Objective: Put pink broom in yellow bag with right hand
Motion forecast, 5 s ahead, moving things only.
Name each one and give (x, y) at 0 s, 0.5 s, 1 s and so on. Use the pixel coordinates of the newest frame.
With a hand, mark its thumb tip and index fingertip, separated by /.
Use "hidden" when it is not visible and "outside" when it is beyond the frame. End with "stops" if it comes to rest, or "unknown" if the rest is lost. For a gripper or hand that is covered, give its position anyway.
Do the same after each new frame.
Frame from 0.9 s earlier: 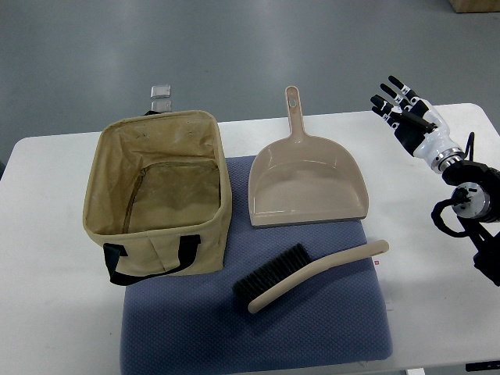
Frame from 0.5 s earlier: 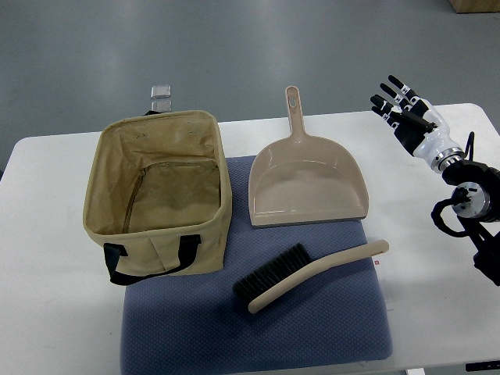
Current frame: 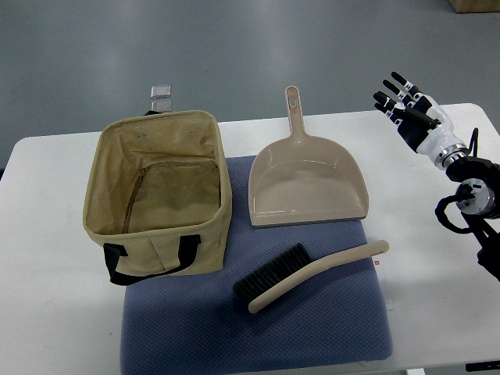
pink hand broom with black bristles: (303, 275) (303, 275) (303, 275) (303, 275) (303, 275) (303, 275) (303, 275) (303, 275) (303, 276) (302, 272) (287, 182)
right robot hand, black and white: (395, 112)/(393, 74) (405, 105)/(403, 66) (404, 102)/(400, 62) (402, 100)/(398, 59) (370, 101)/(373, 52) (335, 216)/(295, 156) (348, 268)/(297, 236) (353, 265)/(313, 245) (356, 266)/(324, 253) (351, 257)/(330, 245) (340, 155)/(320, 143)

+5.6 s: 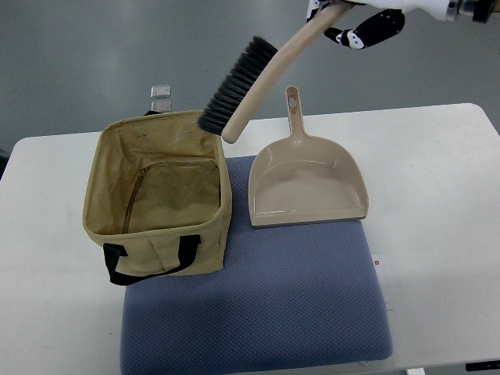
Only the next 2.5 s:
pink hand broom with black bristles: (270, 73) (215, 123) (160, 173) (158, 175) (157, 177) (155, 179)
right robot hand, black and white: (326, 33)/(308, 21) (265, 77)/(225, 52) (204, 122)/(143, 84) (256, 96)/(221, 58) (308, 70)/(299, 33) (360, 45)/(377, 7)

